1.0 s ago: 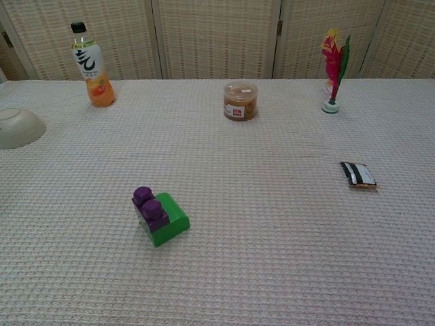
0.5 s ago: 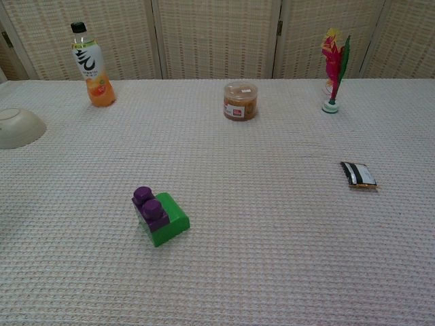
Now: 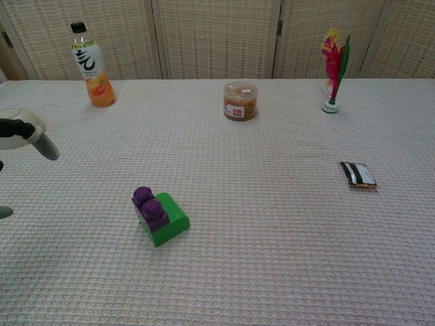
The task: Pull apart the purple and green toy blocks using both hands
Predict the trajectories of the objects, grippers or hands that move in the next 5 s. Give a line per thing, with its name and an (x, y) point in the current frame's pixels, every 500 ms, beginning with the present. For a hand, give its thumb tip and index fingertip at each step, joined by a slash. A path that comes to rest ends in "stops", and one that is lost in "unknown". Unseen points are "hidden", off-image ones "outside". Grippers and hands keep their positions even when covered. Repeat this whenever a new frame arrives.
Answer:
purple toy block: (150, 209) (150, 209) (150, 209) (150, 209) (151, 209) (153, 209) (149, 200) (138, 185) (142, 154) (160, 144) (168, 140)
green toy block: (163, 219) (163, 219) (163, 219) (163, 219) (164, 218) (165, 218) (164, 209) (158, 196) (169, 167) (189, 159) (194, 155)
left robot hand: (12, 211)/(56, 158) (72, 204)/(110, 161) (132, 215)/(159, 181) (146, 215)/(171, 184) (149, 219)/(170, 192) (154, 225)/(167, 206) (150, 216)/(162, 198) (133, 204)/(152, 182) (137, 175)/(158, 149) (154, 166)/(176, 137) (162, 162)/(185, 132)
right robot hand: outside outside outside outside outside outside outside outside (387, 194)/(330, 112) (248, 143)/(205, 101) (219, 151)/(185, 112)

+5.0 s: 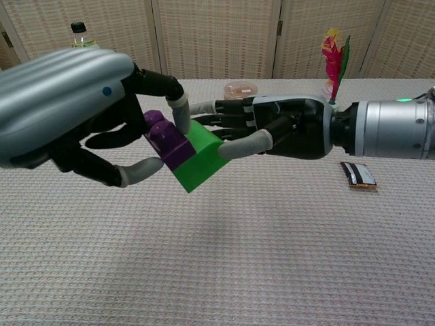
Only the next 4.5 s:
purple toy block: (168, 140) (165, 131) (165, 108) (156, 103) (138, 135) (130, 182) (138, 188) (157, 210) stops
green toy block: (194, 155) (186, 149) (191, 153) (213, 160) (263, 167) (335, 187) (348, 199) (345, 209) stops
left robot hand: (162, 162)/(185, 132) (161, 155)/(185, 126) (164, 132)/(186, 103) (155, 125)/(176, 98) (138, 153)/(155, 130) (131, 195)/(144, 178) (139, 201)/(150, 182) (137, 209)/(162, 147) (69, 183)/(107, 101) outside
right robot hand: (219, 151)/(185, 112) (201, 160)/(189, 122) (205, 165)/(195, 127) (226, 173)/(214, 133) (278, 182)/(256, 141) (353, 200)/(319, 166) (366, 213)/(331, 177) (371, 209)/(322, 151) (417, 164)/(361, 88) outside

